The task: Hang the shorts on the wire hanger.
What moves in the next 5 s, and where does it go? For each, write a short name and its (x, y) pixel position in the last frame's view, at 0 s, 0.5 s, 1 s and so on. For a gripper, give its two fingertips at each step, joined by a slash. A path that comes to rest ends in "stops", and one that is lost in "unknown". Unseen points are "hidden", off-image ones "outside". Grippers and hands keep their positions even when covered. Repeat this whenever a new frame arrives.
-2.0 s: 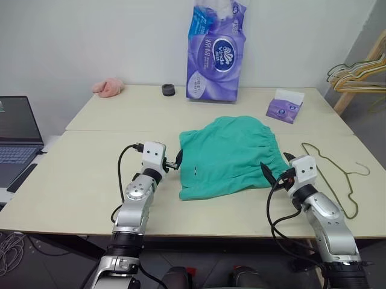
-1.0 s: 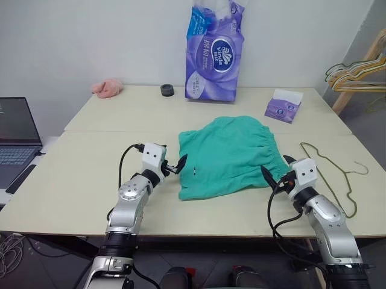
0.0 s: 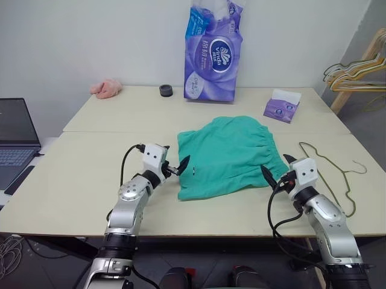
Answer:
green shorts: (227, 158) (227, 158) (226, 159) (224, 158) (222, 157) (222, 154) (220, 150) (217, 148) (212, 157) (211, 156) (229, 51)
olive green wire hanger: (334, 176) (334, 176) (332, 175) (328, 173) (324, 171) (323, 170) (319, 168) (317, 168) (317, 168) (320, 169) (321, 164)
left gripper: (170, 146)/(190, 155) (167, 144)/(188, 154) (191, 160)/(201, 181) (194, 171)/(200, 184) (197, 183)/(199, 187) (199, 176)/(201, 179) (196, 161)/(199, 164) (190, 156)/(192, 159) (176, 183)/(179, 186) (176, 154)/(178, 158) (176, 0)/(178, 3)
right gripper: (261, 164)/(283, 154) (260, 162)/(283, 152) (249, 198)/(264, 174) (247, 203)/(261, 177) (246, 207)/(258, 181) (260, 196)/(271, 172) (259, 181)/(266, 159) (258, 168)/(261, 155) (260, 171)/(261, 167) (263, 136)/(263, 133) (283, 9)/(285, 6)

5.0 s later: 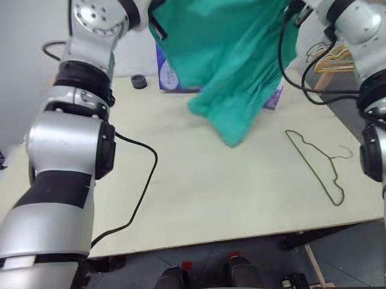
green shorts: (229, 51) (220, 157) (218, 177) (217, 182) (226, 135) (241, 18) (216, 154) (212, 178) (217, 187) (218, 192) (218, 198)
olive green wire hanger: (321, 164) (302, 157) (314, 165) (314, 165) (317, 165) (318, 160) (306, 154) (319, 163) (319, 163) stops
left gripper: (176, 0)/(178, 3) (160, 191)/(162, 194) (159, 232)/(161, 237) (162, 238)/(165, 244) (188, 125)/(189, 128) outside (167, 205)/(169, 209) (155, 239)/(157, 244) (159, 230)/(162, 238) (177, 194)/(180, 211) (195, 157)/(199, 184)
right gripper: (283, 9)/(285, 6) (266, 176)/(267, 173) (270, 190)/(270, 187) (271, 200)/(271, 197) (262, 96)/(263, 93) (304, 5)/(306, 2) (267, 170)/(267, 167) (267, 200)/(268, 196) (277, 213)/(279, 208) (282, 191)/(292, 181) (287, 169)/(304, 154)

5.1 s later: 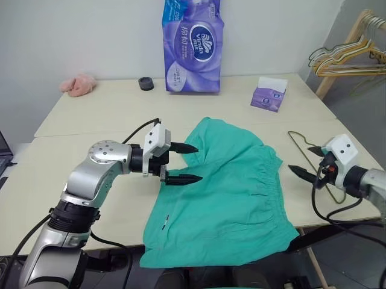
olive green wire hanger: (323, 163) (322, 162) (315, 160) (316, 153) (300, 134) (265, 128) (232, 134) (224, 133) (217, 135) (216, 140) (219, 147)
left gripper: (199, 150)/(203, 178) (214, 167)/(211, 197) (221, 168)/(218, 199) (218, 157)/(220, 186) (199, 134)/(207, 158) (184, 127)/(193, 147) (177, 127)/(183, 147) (183, 142)/(187, 156) (186, 155)/(189, 162) (187, 163)/(189, 166) (188, 166)/(189, 170)
right gripper: (288, 165)/(307, 149) (320, 175)/(336, 165) (330, 183)/(337, 177) (334, 183)/(336, 179) (325, 164)/(327, 159) (300, 145)/(302, 140) (275, 129)/(276, 125) (266, 127)/(266, 123) (259, 127)/(259, 122) (258, 139)/(262, 122) (258, 161)/(264, 133)

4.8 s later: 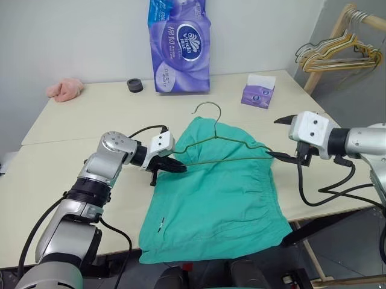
green shorts: (213, 197) (213, 197) (213, 197) (213, 197) (214, 196) (213, 197) (213, 197) (213, 197) (213, 197) (214, 196) (218, 189)
olive green wire hanger: (217, 146) (223, 149) (220, 152) (221, 149) (281, 159) (327, 186) (322, 197) (329, 198) (311, 194) (291, 181) (283, 149)
left gripper: (186, 167)/(187, 170) (191, 166)/(192, 169) (188, 166)/(189, 169) (192, 156)/(194, 168) (169, 131)/(175, 143) (201, 161)/(203, 176) (209, 164)/(210, 179) (211, 164)/(212, 179) (210, 164)/(211, 179) (209, 157)/(212, 171) (203, 123)/(207, 136)
right gripper: (265, 152)/(273, 122) (247, 175)/(250, 149) (247, 171)/(248, 167) (247, 170)/(249, 167) (295, 189)/(297, 186) (325, 227)/(327, 224) (314, 238)/(316, 235) (318, 237)/(320, 234) (306, 237)/(307, 234) (286, 216)/(288, 214) (281, 183)/(283, 181)

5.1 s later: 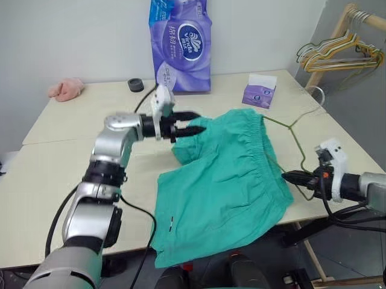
green shorts: (219, 187) (210, 193) (205, 196) (205, 196) (208, 198) (205, 195) (204, 196) (209, 193) (222, 194) stops
olive green wire hanger: (282, 141) (245, 143) (221, 152) (218, 158) (224, 163) (218, 156) (218, 154) (218, 145) (220, 156) (219, 157) (220, 154)
left gripper: (201, 116)/(206, 128) (197, 120)/(194, 148) (199, 141)/(192, 168) (191, 169)/(192, 172) (196, 175)/(198, 178) (193, 169)/(194, 171) (194, 166)/(195, 169) (194, 163)/(195, 166) (192, 169)/(193, 171) stops
right gripper: (281, 176)/(283, 173) (256, 172)/(258, 169) (246, 176)/(248, 173) (246, 178)/(248, 173) (265, 185)/(266, 157) (276, 202)/(291, 182) (250, 204)/(267, 192) (271, 190)/(273, 187) (284, 178)/(286, 175) (281, 181)/(283, 178) (282, 182)/(284, 180)

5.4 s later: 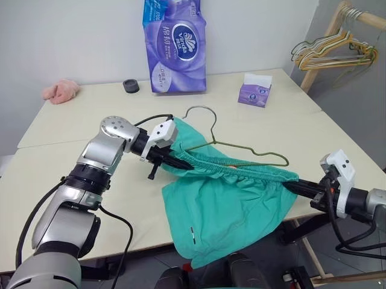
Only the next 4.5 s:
green shorts: (221, 193) (221, 194) (221, 194) (221, 193) (222, 194) (234, 187) (237, 189) stops
olive green wire hanger: (221, 151) (218, 154) (218, 155) (218, 159) (218, 159) (225, 160) (230, 164) (232, 166) stops
left gripper: (193, 167)/(194, 169) (191, 170)/(192, 173) (190, 171)/(191, 174) (189, 172)/(190, 175) (192, 172)/(194, 175) (201, 172)/(202, 174) (205, 174)/(207, 177) (207, 175)/(209, 178) stops
right gripper: (282, 184)/(284, 181) (284, 186)/(285, 183) (284, 186)/(286, 183) (283, 184)/(285, 181) (273, 171)/(275, 167) (259, 167)/(261, 158) (266, 176)/(271, 150) (283, 180)/(290, 154) (285, 182)/(292, 158) (278, 178)/(282, 162)

